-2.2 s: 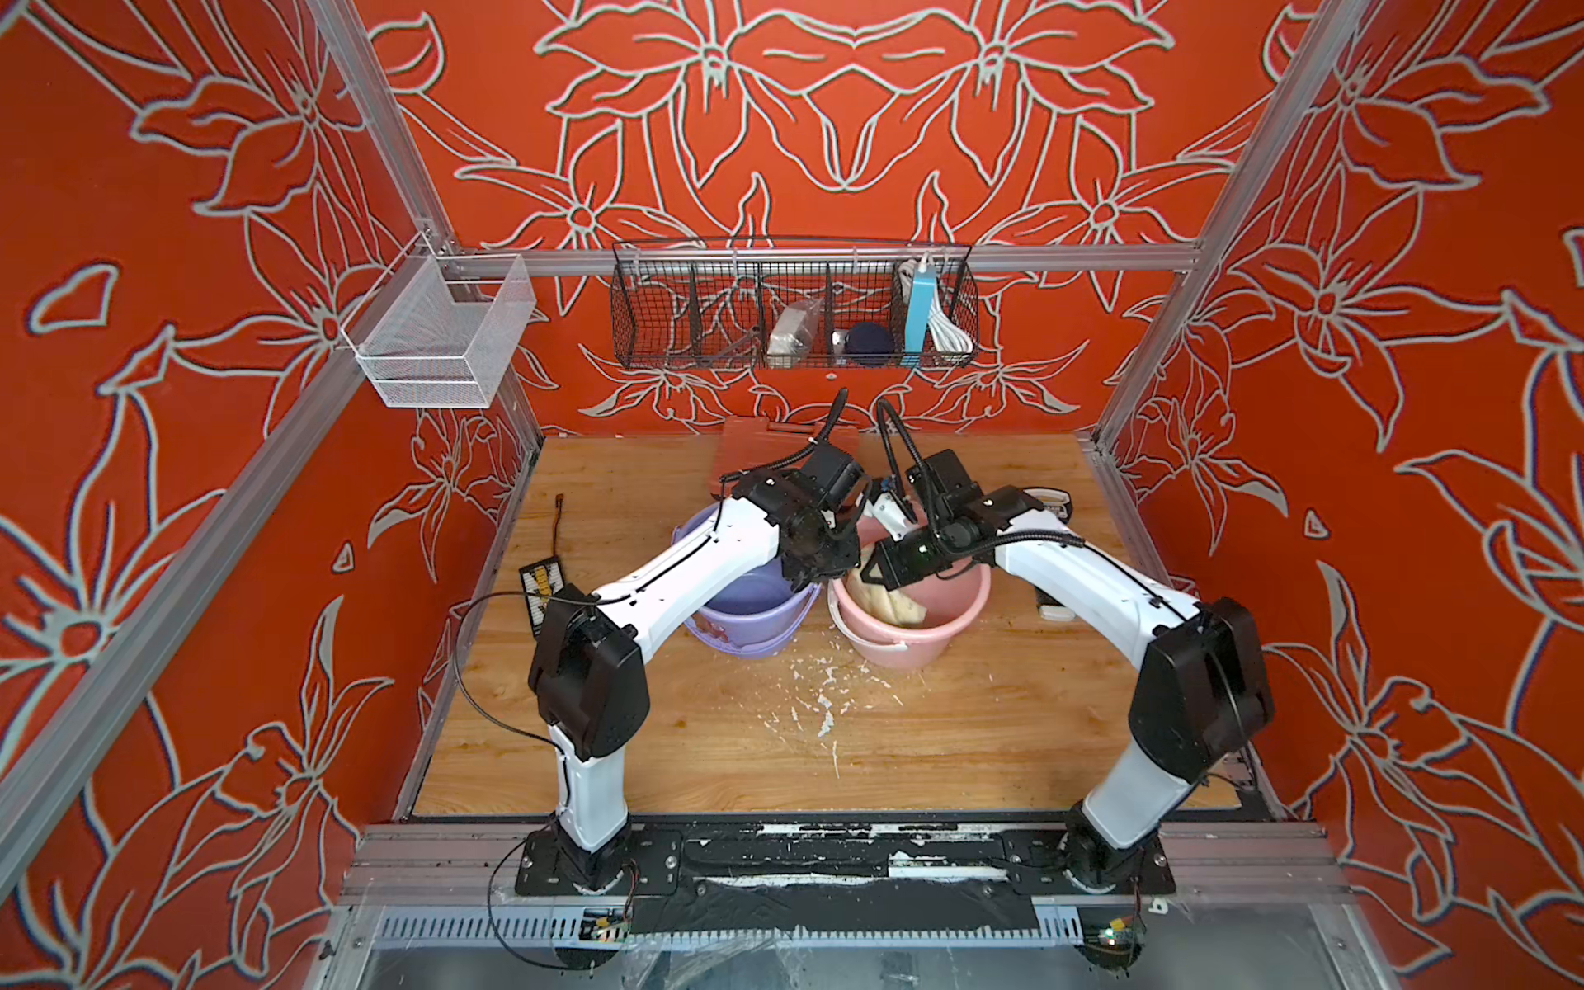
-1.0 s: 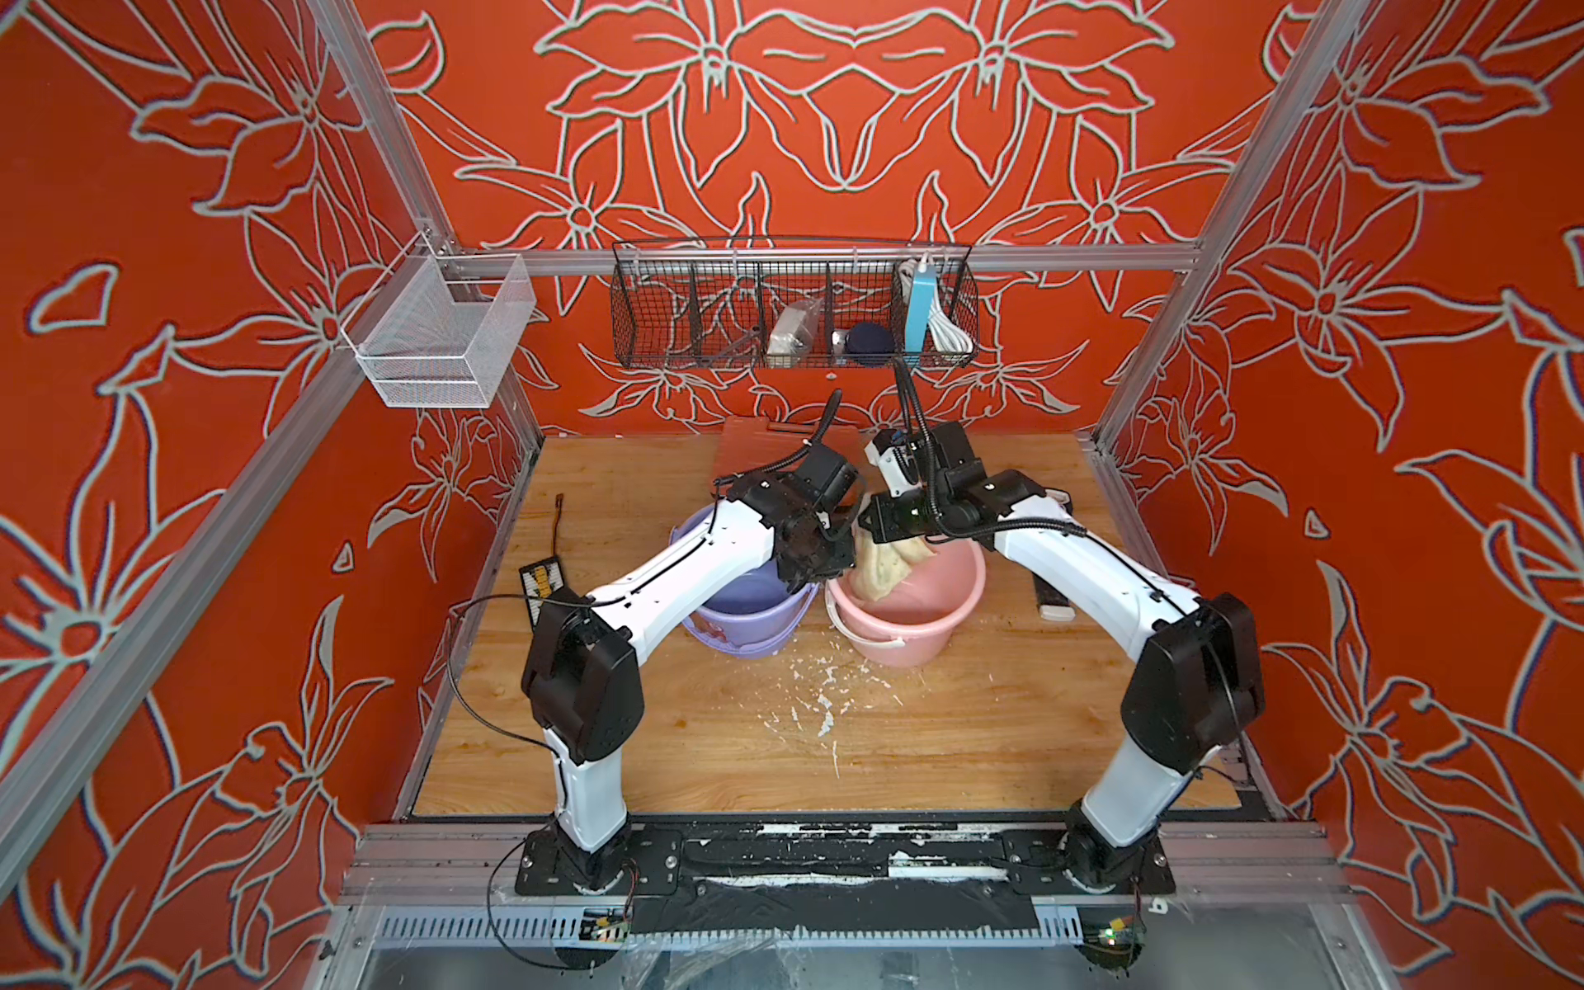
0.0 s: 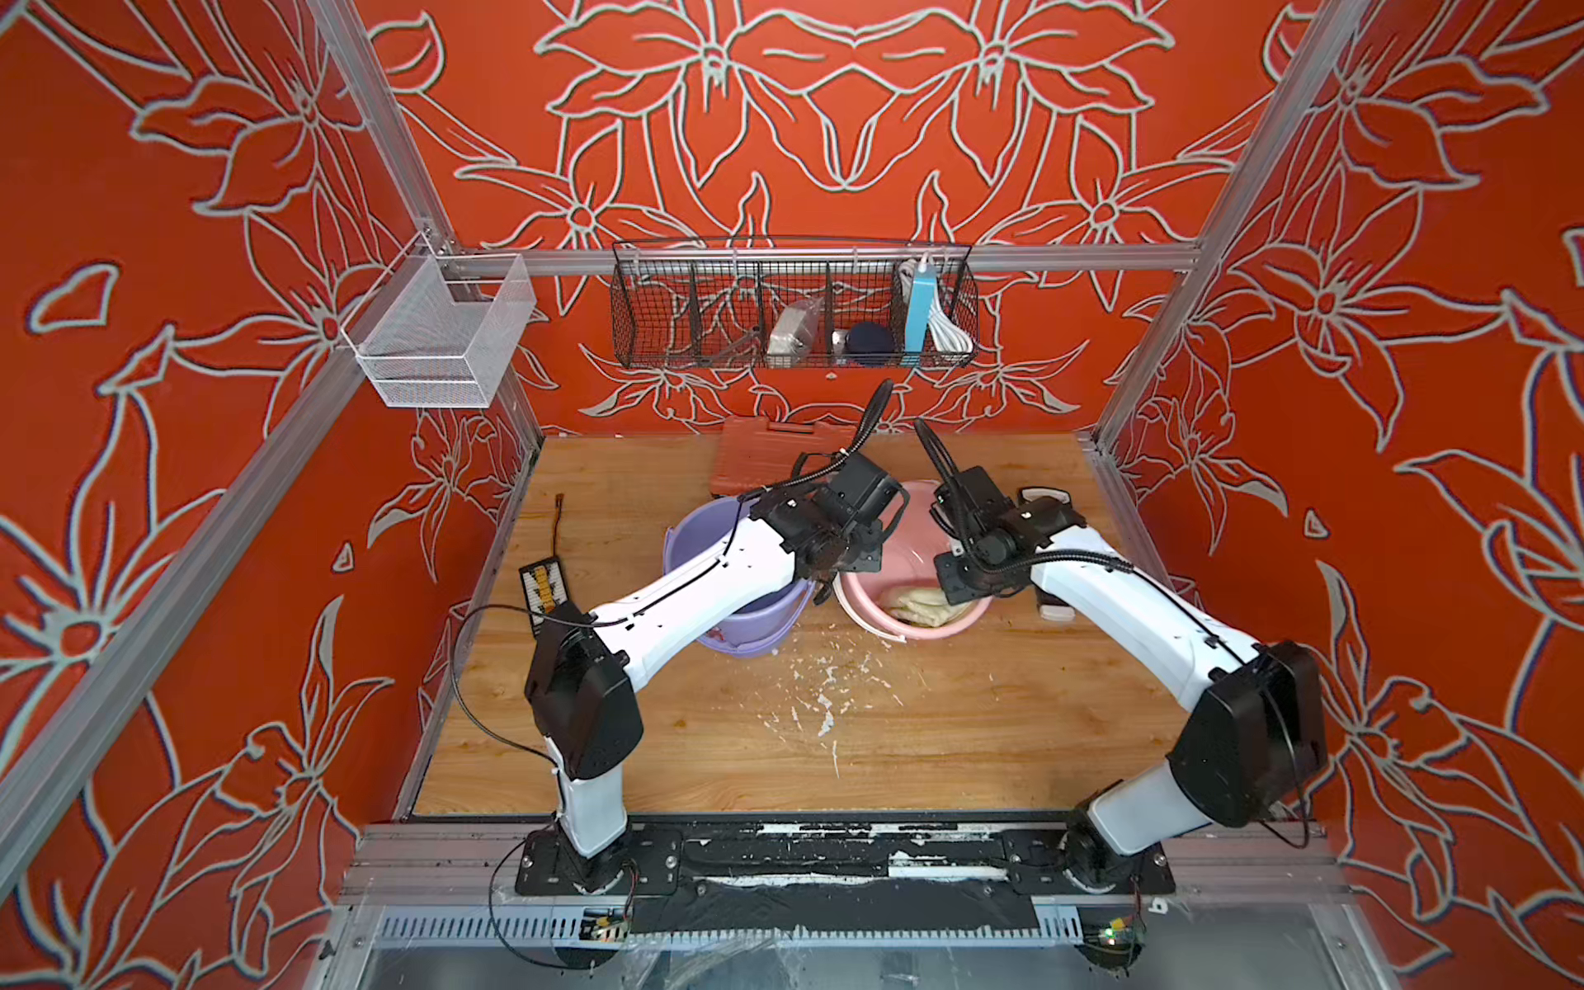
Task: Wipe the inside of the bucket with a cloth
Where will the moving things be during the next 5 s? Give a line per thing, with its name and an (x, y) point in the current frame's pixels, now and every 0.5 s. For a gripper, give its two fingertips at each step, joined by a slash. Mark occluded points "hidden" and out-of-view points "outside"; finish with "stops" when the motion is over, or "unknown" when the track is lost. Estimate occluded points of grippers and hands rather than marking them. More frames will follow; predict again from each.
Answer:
pink bucket: (913, 564) (907, 564) (906, 563) (915, 567) (901, 567) (905, 569) (913, 572) (918, 576) (922, 582) (933, 590) (935, 589)
pale yellow cloth: (926, 601) (896, 597) (916, 598) (945, 586) (943, 582) (936, 571) (928, 557) (933, 568) (950, 599) stops
robot's right gripper: (961, 584)/(964, 583) (895, 611)/(897, 611) (959, 592)/(962, 592) (941, 529)/(944, 528) (957, 532)/(960, 531) (1065, 557)/(1069, 557) (955, 500)/(957, 500) (926, 527)/(928, 527) (946, 574)/(949, 573) (949, 586)/(952, 586) (956, 600)/(958, 599)

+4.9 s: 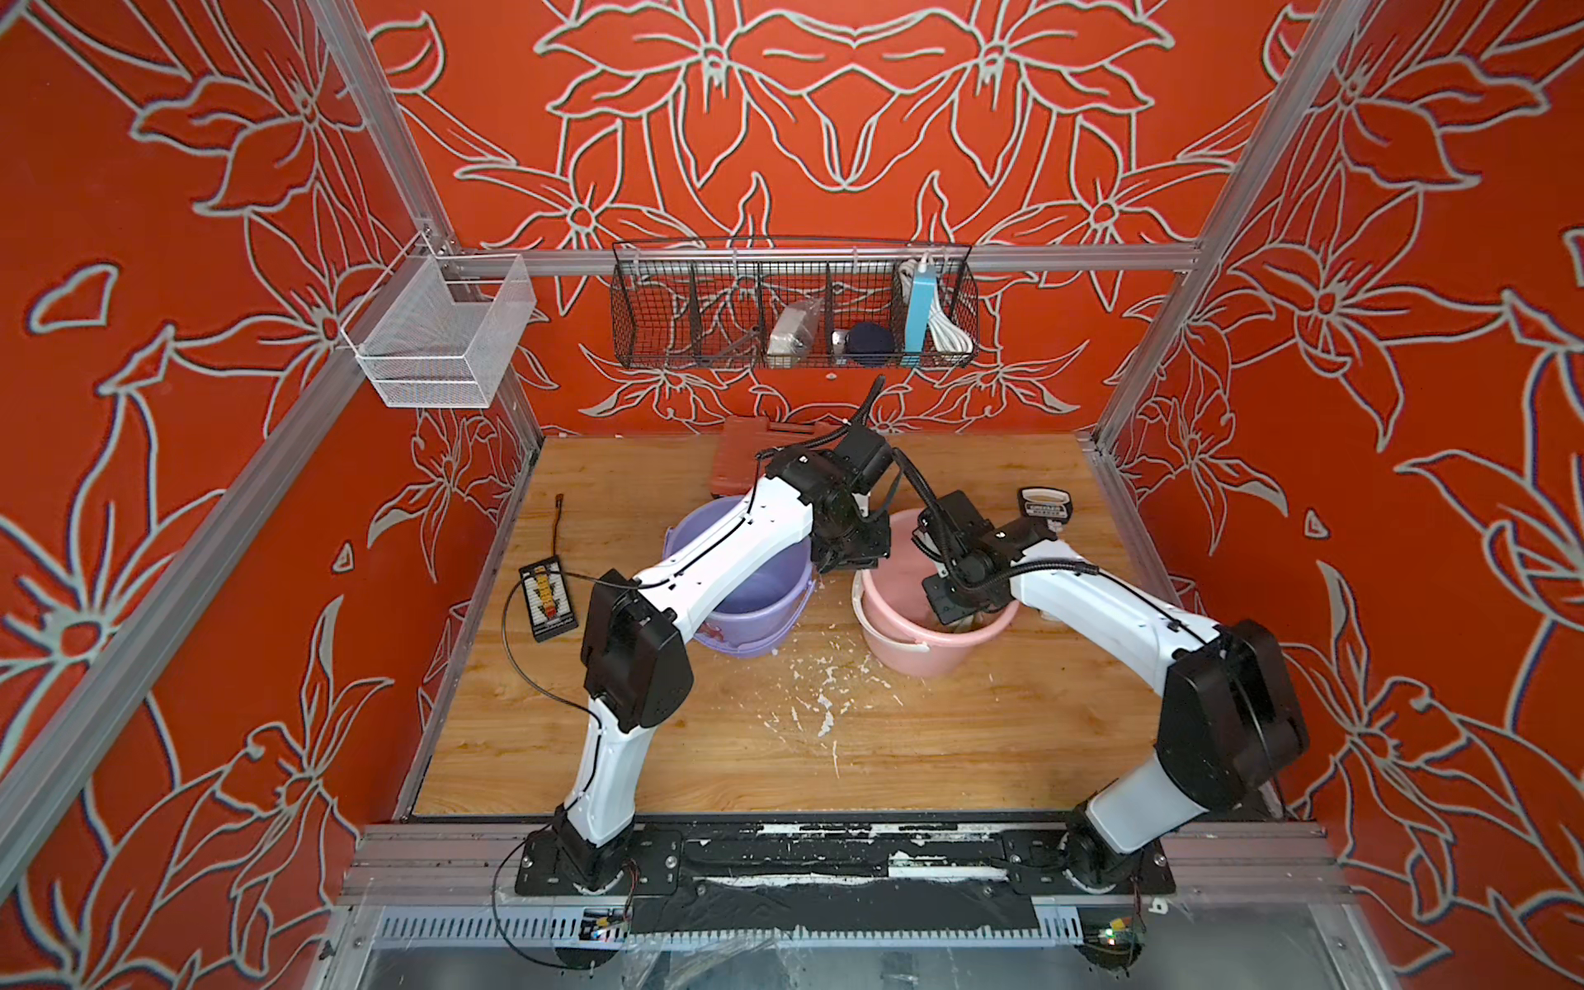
pale yellow cloth: (960, 611) (950, 601) hidden (904, 589) (936, 596) hidden (889, 583) (926, 593) (921, 589) (916, 589) hidden
robot's right gripper: (952, 601)/(955, 600) (952, 595)/(955, 594) (901, 611)/(903, 611) (909, 580)/(911, 579) (946, 584)/(948, 583) (866, 602)/(868, 602) (921, 570)/(924, 570) (937, 581)/(939, 580) (932, 566)/(934, 565) (919, 579)/(921, 578) (930, 602)/(933, 601)

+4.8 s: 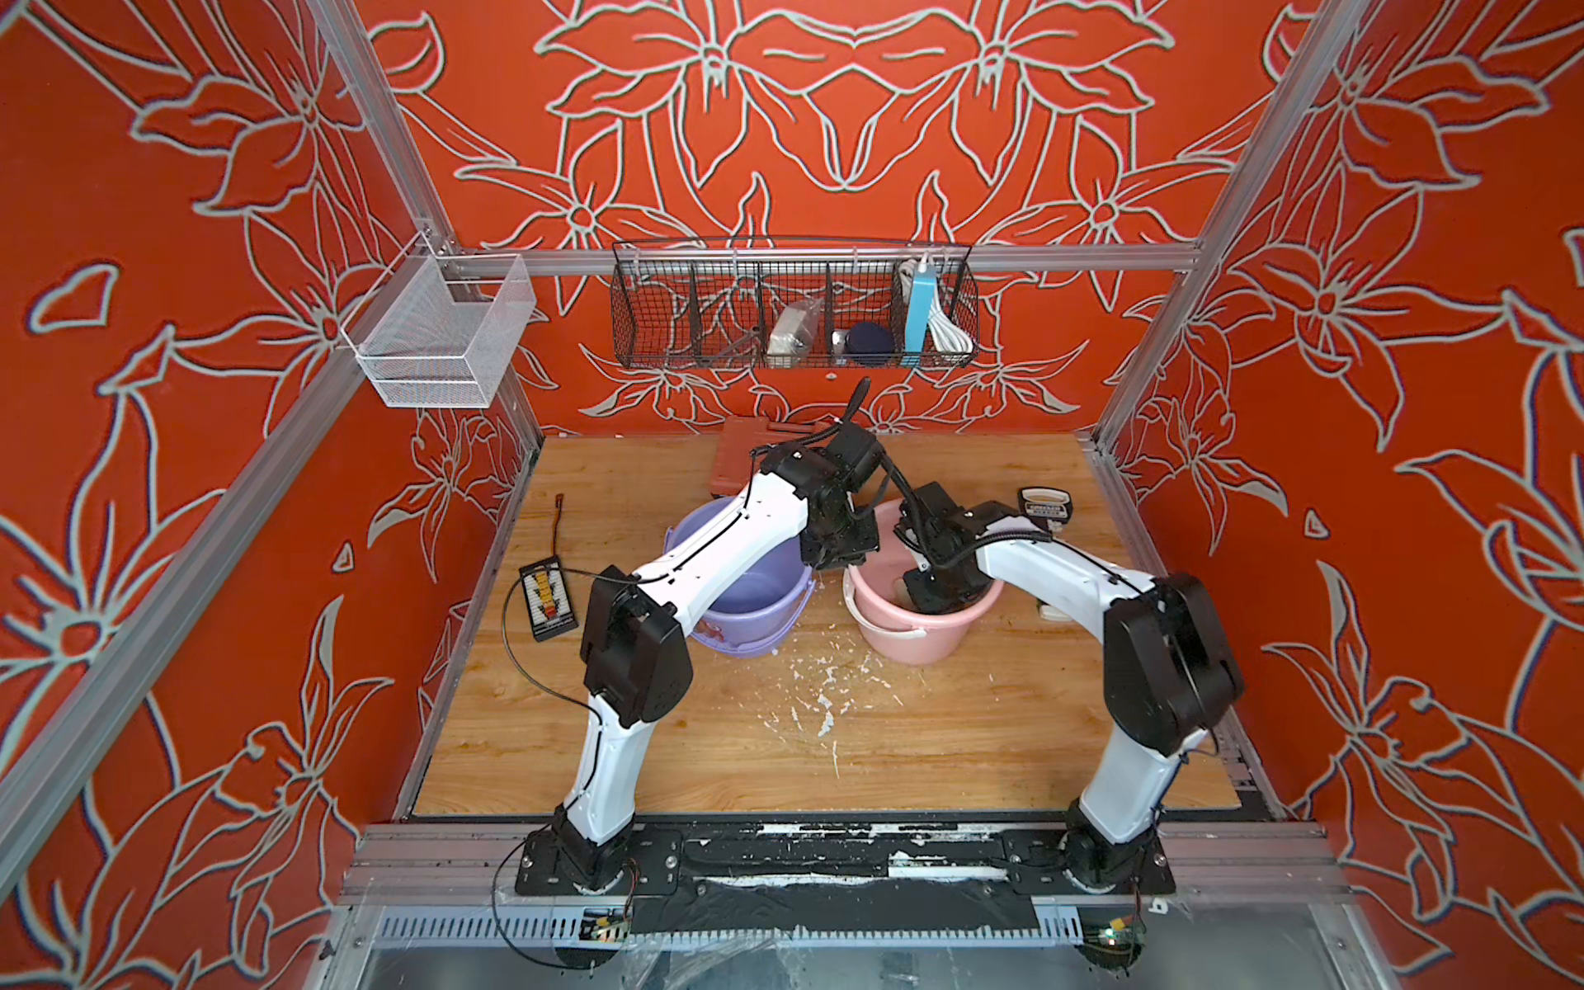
pink bucket: (923, 582) (915, 575) (905, 572) (907, 568) (907, 564) (897, 550) (891, 543) (897, 548) (904, 553) (897, 548) (890, 543)
pale yellow cloth: hidden (886, 579) (872, 570) (883, 565) (904, 564) (903, 569) (896, 574) (908, 564) (913, 538) (904, 544) (910, 569)
robot's left gripper: (854, 563)/(860, 562) (853, 551)/(858, 550) (839, 558)/(845, 557) (831, 538)/(837, 537) (844, 553)/(850, 553) (832, 523)/(838, 523) (837, 525)/(843, 525) (836, 530)/(842, 529) (845, 538)/(851, 538) (836, 534)/(843, 533) (832, 520)/(838, 520)
robot's right gripper: (932, 603)/(934, 603) (884, 608)/(886, 608) (854, 602)/(856, 601) (867, 543)/(869, 542) (881, 519)/(884, 518) (931, 543)/(933, 542) (882, 588)/(884, 587) (936, 558)/(939, 558) (901, 486)/(903, 486) (909, 497)/(911, 497) (928, 575)/(931, 575)

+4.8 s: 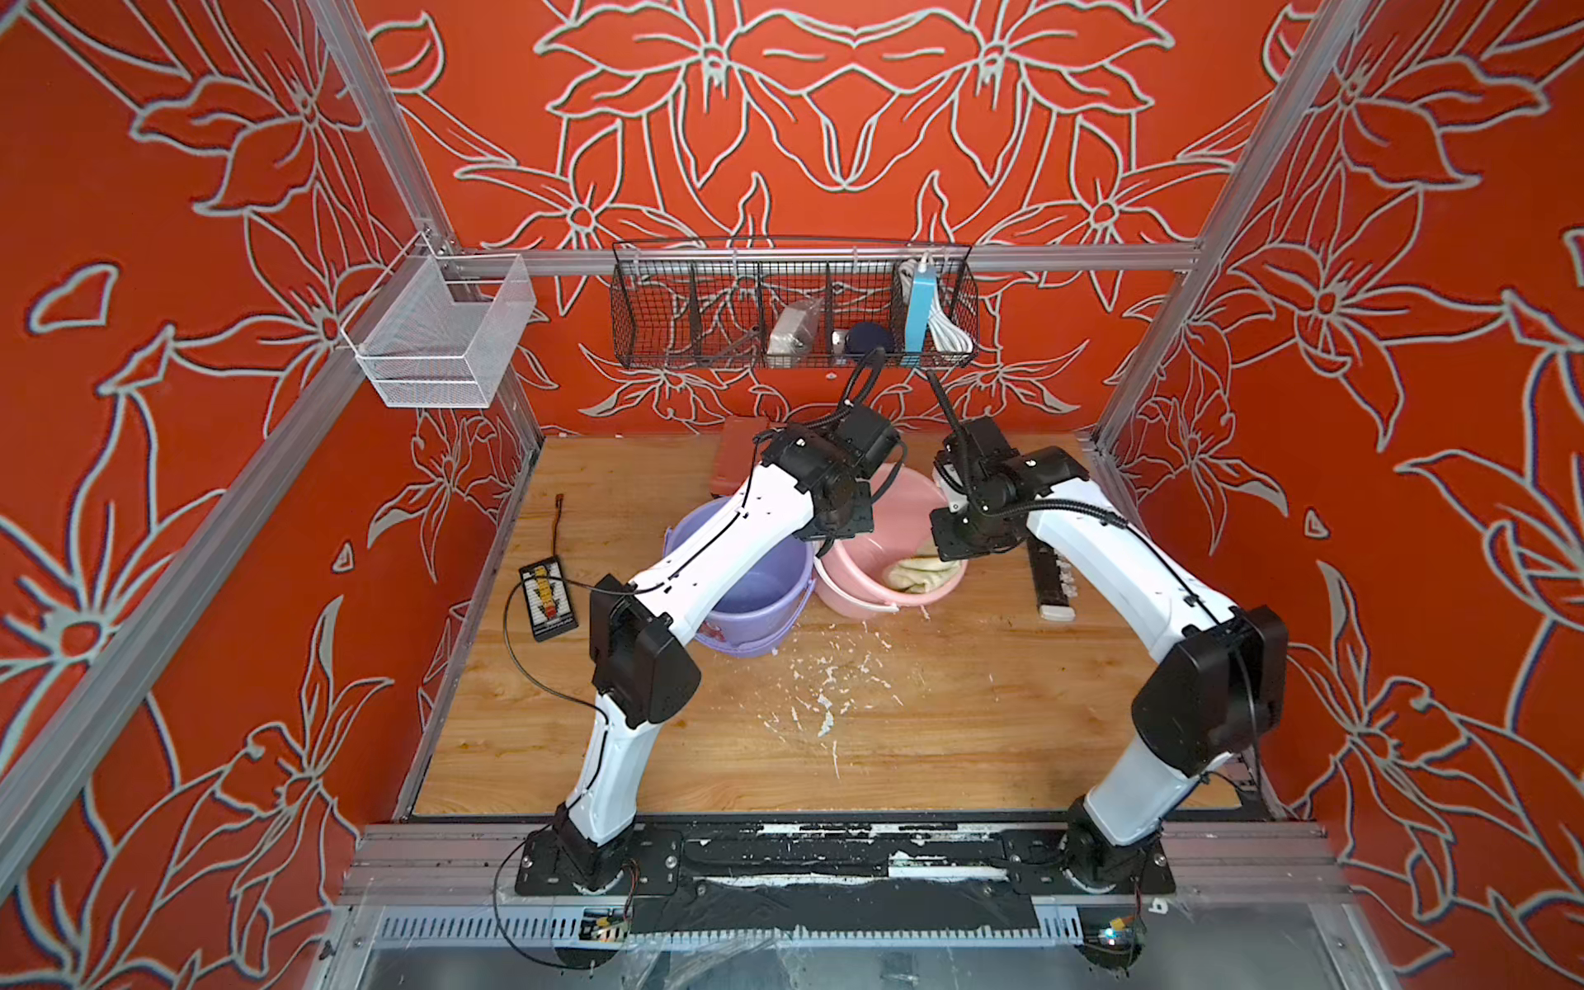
pink bucket: (891, 542) (887, 544) (896, 553) (903, 564) (908, 542) (906, 535) (927, 547) (938, 548) stops
pale yellow cloth: (921, 572) (889, 564) (920, 576) (911, 527) (941, 551) (1012, 576) (1080, 577) (1067, 567) (1034, 543) (973, 509) (892, 517)
robot's left gripper: (831, 525)/(837, 525) (831, 524)/(837, 524) (837, 533)/(843, 532) (845, 542)/(851, 541) (845, 513)/(851, 512) (851, 518)/(856, 517) (870, 527)/(875, 526) (875, 530)/(895, 523) (852, 524)/(911, 506) (684, 510)/(742, 475) (659, 587)/(702, 556)
robot's right gripper: (946, 549)/(948, 549) (890, 580)/(893, 580) (945, 565)/(947, 565) (926, 495)/(929, 495) (972, 540)/(975, 540) (1052, 573)/(1055, 573) (1132, 553)/(1135, 554) (1083, 542)/(1085, 543) (1068, 514)/(1071, 515) (986, 479)/(988, 479) (894, 489)/(896, 488)

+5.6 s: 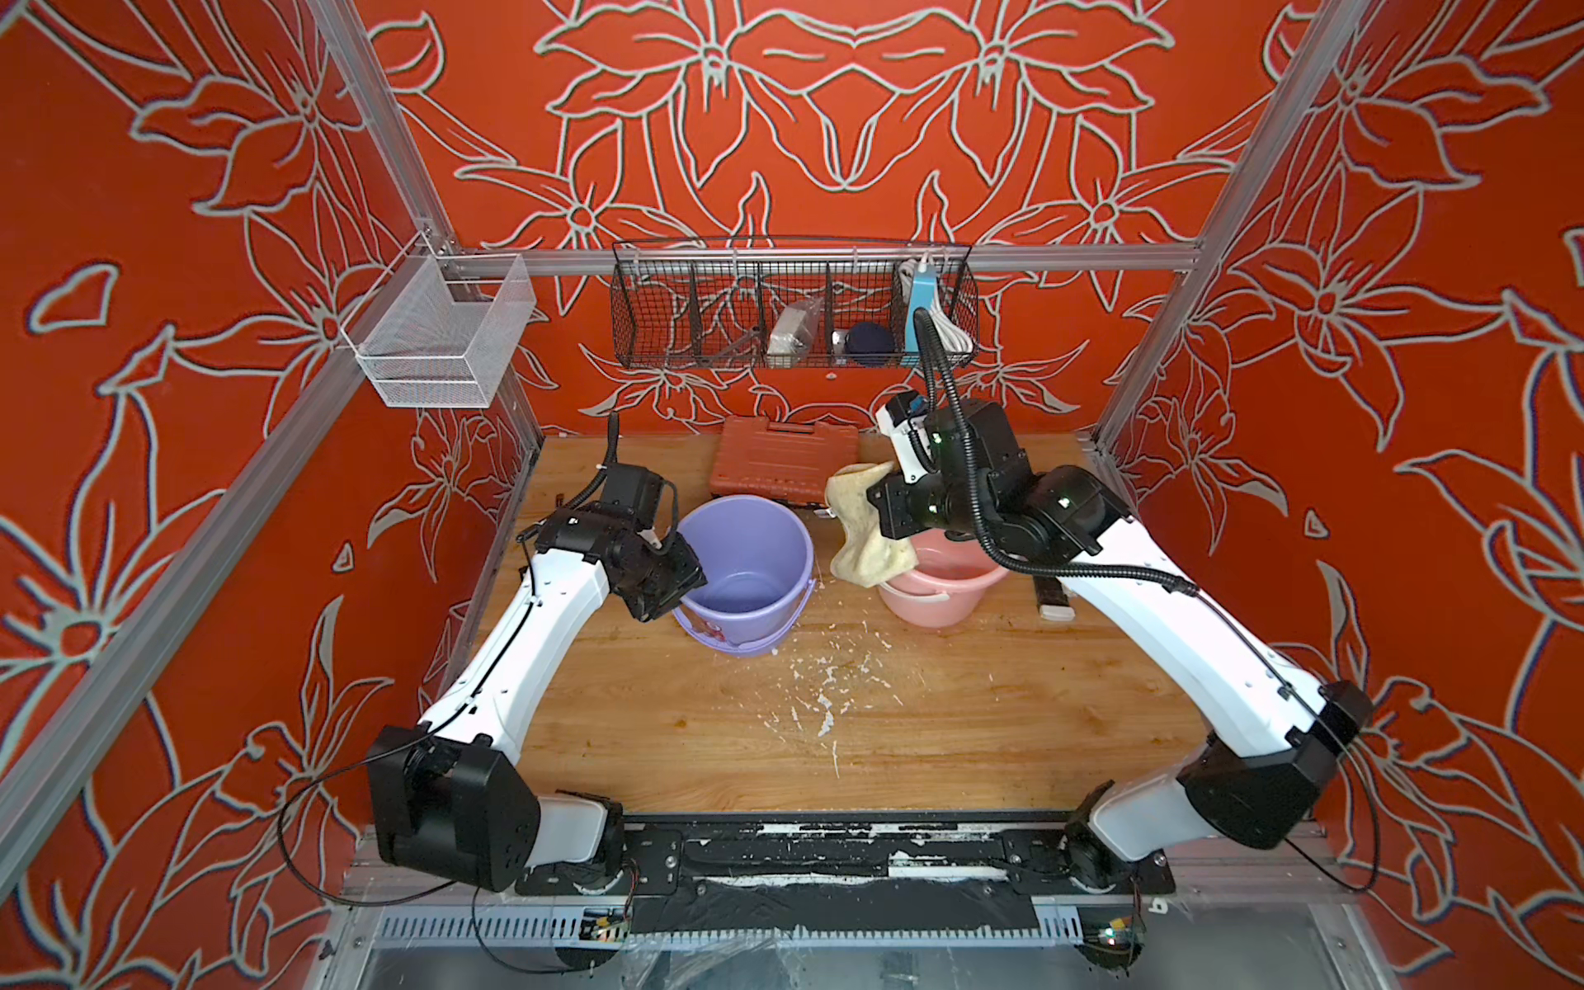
purple bucket: (738, 574) (745, 572) (763, 559) (787, 550) (798, 556) (800, 566) (801, 571) (797, 568) stops
pale yellow cloth: (866, 525) (864, 527) (856, 535) (842, 545) (827, 561) (815, 580) (816, 592) (812, 594) hidden (762, 596) (779, 596)
robot's left gripper: (683, 599)/(705, 581) (693, 600)/(704, 591) (705, 585)/(708, 583) (728, 552)/(731, 550) (743, 554)/(746, 552) (735, 574)/(738, 573) (742, 581)/(745, 579) (741, 580)/(744, 578) (734, 579)/(737, 577) stops
robot's right gripper: (868, 495)/(870, 494) (864, 497)/(867, 497) (859, 503)/(861, 502) (841, 517)/(843, 516) (818, 540)/(820, 539) (811, 557)/(813, 555) (811, 579)/(813, 577) (815, 579)/(817, 577) (801, 605)/(803, 604) (748, 622)/(750, 622) (813, 600)/(815, 599)

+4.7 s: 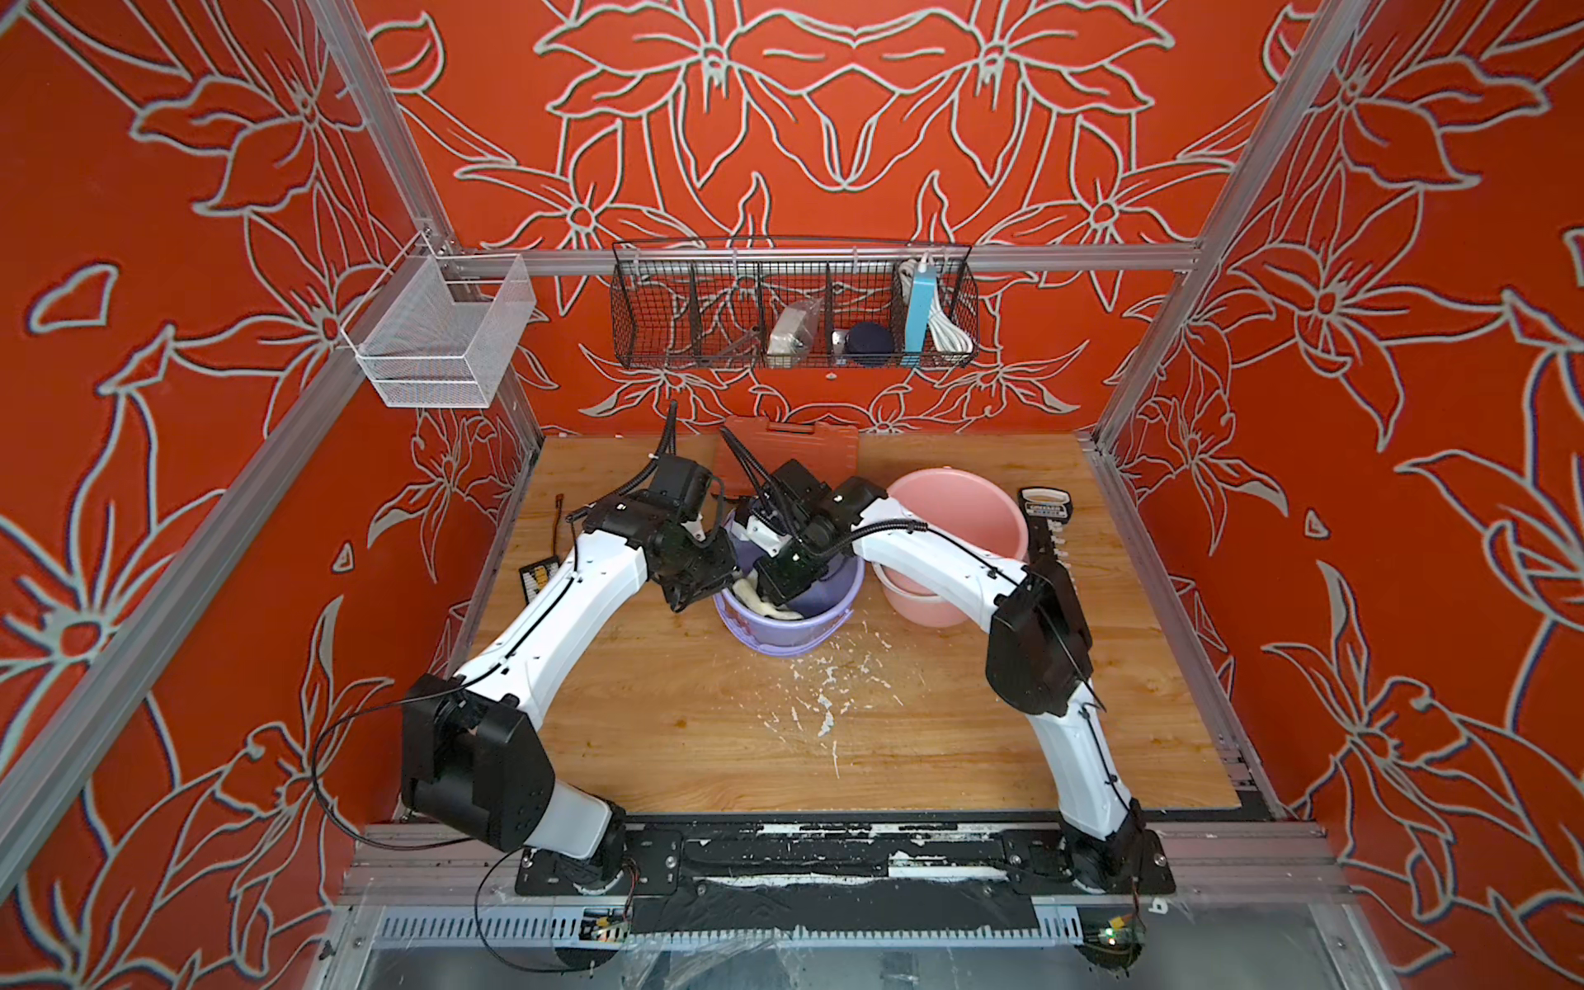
pale yellow cloth: (762, 596) (790, 596) hidden (760, 592) (776, 585) (785, 582) (785, 584) (763, 591) (765, 589) (786, 568) (759, 576)
robot's right gripper: (756, 604)/(758, 603) (826, 590)/(828, 589) (803, 623)/(805, 622) (756, 629)/(758, 628) (778, 601)/(780, 600) (822, 573)/(824, 572) (769, 550)/(771, 549) (744, 620)/(745, 619) (735, 576)/(737, 574) (781, 525)/(783, 524) (730, 545)/(731, 544)

